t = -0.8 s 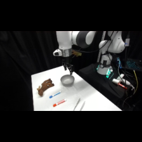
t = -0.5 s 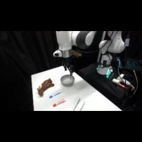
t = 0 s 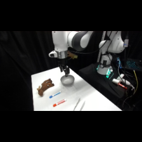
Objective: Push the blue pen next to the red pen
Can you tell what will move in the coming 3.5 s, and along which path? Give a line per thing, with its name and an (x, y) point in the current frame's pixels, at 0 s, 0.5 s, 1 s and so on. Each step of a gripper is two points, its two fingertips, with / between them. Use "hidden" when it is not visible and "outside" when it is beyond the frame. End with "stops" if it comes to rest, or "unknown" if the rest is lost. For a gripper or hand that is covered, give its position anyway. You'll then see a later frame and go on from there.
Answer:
blue marker pen: (55, 95) (55, 95) (55, 95) (55, 95) (55, 95) (55, 95) (58, 100) (60, 103)
red marker pen: (59, 103) (59, 103) (59, 103) (59, 103) (59, 103) (59, 103) (60, 104) (61, 106)
robot gripper: (62, 72)/(66, 76) (57, 73)/(61, 78) (56, 78)/(58, 82) (54, 84)/(56, 86) (54, 90)/(55, 90) (55, 93)/(56, 94) (58, 98)/(59, 99) (60, 100)/(61, 101)

